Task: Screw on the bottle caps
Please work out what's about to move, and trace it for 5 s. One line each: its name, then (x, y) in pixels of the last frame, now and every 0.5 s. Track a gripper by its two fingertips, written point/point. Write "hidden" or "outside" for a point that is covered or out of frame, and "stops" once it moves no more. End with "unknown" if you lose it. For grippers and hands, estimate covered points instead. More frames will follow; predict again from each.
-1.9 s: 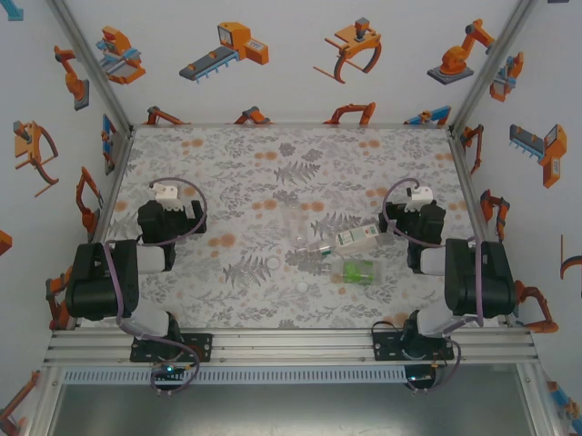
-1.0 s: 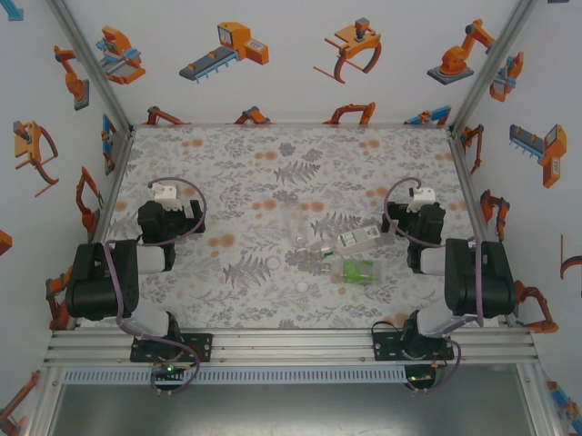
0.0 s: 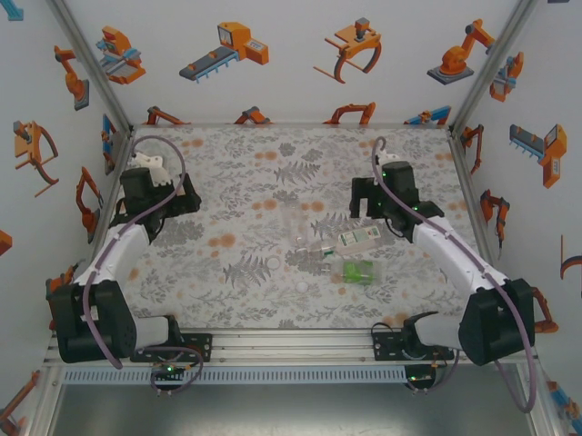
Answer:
clear plastic bottle: (295, 222) (295, 222) (295, 222) (295, 222) (295, 222) (299, 214) (311, 209) (302, 216) (300, 218) stops
robot's left gripper: (167, 190)/(196, 185) (189, 196)/(216, 191) (191, 197)/(218, 192) (193, 198)/(221, 194) (193, 199)/(221, 195) (195, 201)/(222, 198) (217, 166)/(240, 169) (262, 186)/(275, 204) (288, 200)/(298, 221) (294, 220)/(302, 237) (295, 225)/(302, 237)
robot's right gripper: (354, 191)/(381, 190) (307, 212)/(332, 210) (290, 221)/(312, 218) (287, 224)/(307, 221) (288, 221)/(305, 219) (290, 209)/(307, 200) (307, 220)/(309, 199) (300, 228)/(291, 213) (299, 230)/(289, 216) stops

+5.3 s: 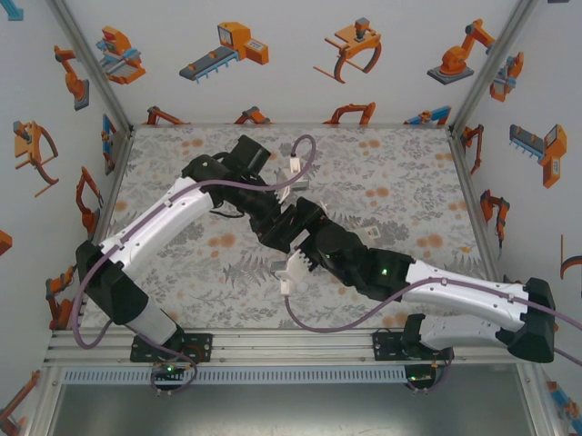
clear plastic bottle: (296, 222) (274, 202) (252, 183) (232, 166) (221, 156) (215, 149) (212, 144) stops
robot's left gripper: (294, 224)/(300, 236) (263, 209)/(271, 221) (247, 183)/(257, 195) (231, 170)/(244, 182) (223, 165)/(237, 177) (210, 144)/(224, 160) (214, 145)/(228, 159) stops
robot's right gripper: (299, 232)/(287, 216) (312, 228)/(310, 201) (313, 229)/(335, 204) (291, 245)/(317, 237) (285, 252)/(308, 246) (265, 265)/(283, 257) (287, 274)/(302, 268) (284, 273)/(297, 268) (287, 276)/(300, 271) stops

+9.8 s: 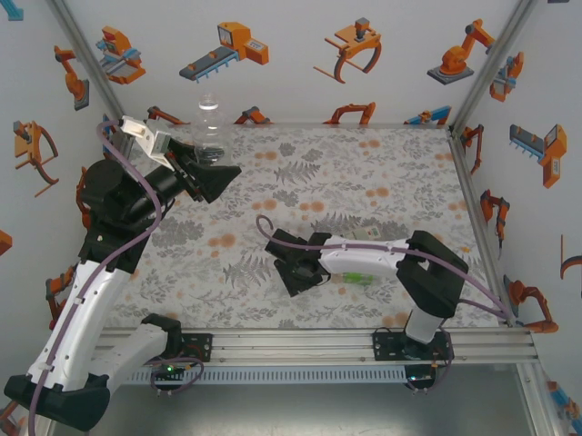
white and blue bottle cap: hidden hidden hidden hidden hidden hidden hidden (301, 219) (306, 216) (311, 217) (313, 217)
robot's right gripper: (286, 280)/(299, 274) (282, 277)/(295, 271) (283, 278)/(295, 272) (284, 280)/(295, 275) (289, 276)/(295, 274) (280, 201)/(285, 203) (287, 202)/(292, 206) (300, 203)/(305, 207) (307, 200)/(311, 205) (325, 196)/(328, 202) (313, 197)/(326, 200)

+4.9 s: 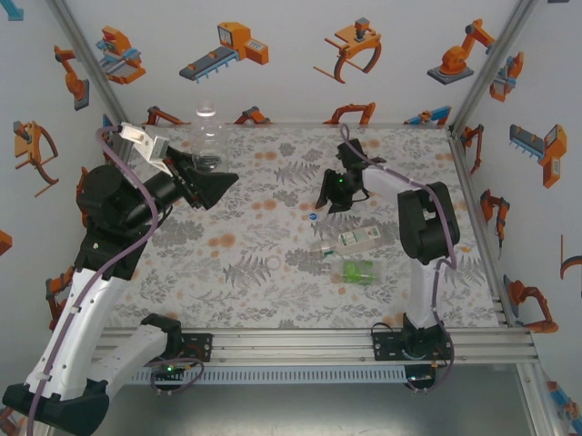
clear plastic bottle: (208, 144) (207, 144) (208, 146) (208, 146) (216, 152) (247, 190) (270, 220) (274, 227) stops
robot's left gripper: (212, 148)/(225, 160) (211, 148)/(224, 160) (212, 150)/(226, 161) (212, 150)/(226, 161) (215, 153)/(228, 164) (248, 193)/(258, 206) (268, 219)/(271, 239) (275, 225)/(277, 247) stops
robot's right gripper: (319, 195)/(331, 199) (307, 204)/(321, 204) (305, 207)/(317, 206) (305, 205)/(315, 203) (305, 204)/(314, 203) (299, 188)/(308, 185) (303, 199)/(306, 190) (305, 210)/(305, 197) (305, 213)/(305, 201) stops

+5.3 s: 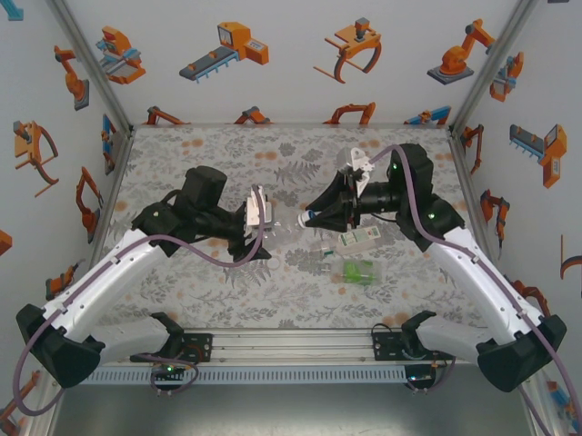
clear plastic bottle: (276, 227) (277, 222) (278, 216) (283, 212) (285, 212) (287, 216) (287, 226) (287, 231) (287, 230) (287, 226) (287, 223)
white and blue bottle cap: (306, 218) (306, 211) (307, 203) (313, 198) (314, 199) (316, 204) (316, 215) (317, 219) (317, 218) (317, 214) (316, 208)
robot's left gripper: (279, 226)/(279, 249) (281, 222)/(283, 244) (280, 213)/(284, 235) (280, 206)/(286, 227) (280, 207)/(286, 228) (286, 211)/(289, 233) (286, 222)/(286, 245) (286, 225)/(286, 248) (286, 225)/(286, 248) (287, 222)/(286, 246) (293, 218)/(292, 240)
robot's right gripper: (306, 212)/(305, 199) (310, 205)/(311, 192) (312, 186)/(317, 180) (321, 178)/(327, 186) (321, 178)/(327, 187) (313, 172)/(332, 171) (314, 214)/(319, 192) (313, 215)/(315, 198) (312, 211)/(315, 196) (311, 210)/(312, 199) (309, 202)/(312, 190)

